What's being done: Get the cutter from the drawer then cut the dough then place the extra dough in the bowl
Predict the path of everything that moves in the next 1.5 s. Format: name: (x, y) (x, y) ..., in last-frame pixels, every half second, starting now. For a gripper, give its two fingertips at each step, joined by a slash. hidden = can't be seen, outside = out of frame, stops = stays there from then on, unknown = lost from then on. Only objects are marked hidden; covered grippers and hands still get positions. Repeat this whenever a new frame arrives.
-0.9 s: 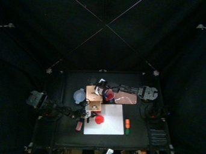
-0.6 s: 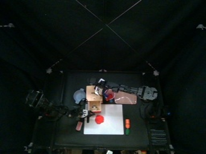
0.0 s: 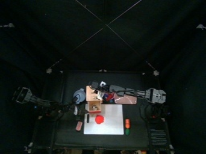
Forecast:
robot's left gripper: (87, 109)/(88, 111) (85, 101)/(86, 105) (83, 100)/(84, 103) (83, 100)/(84, 103)
robot's right gripper: (93, 93)/(93, 93) (93, 105)/(94, 101) (93, 110)/(94, 103) (94, 110)/(94, 104)

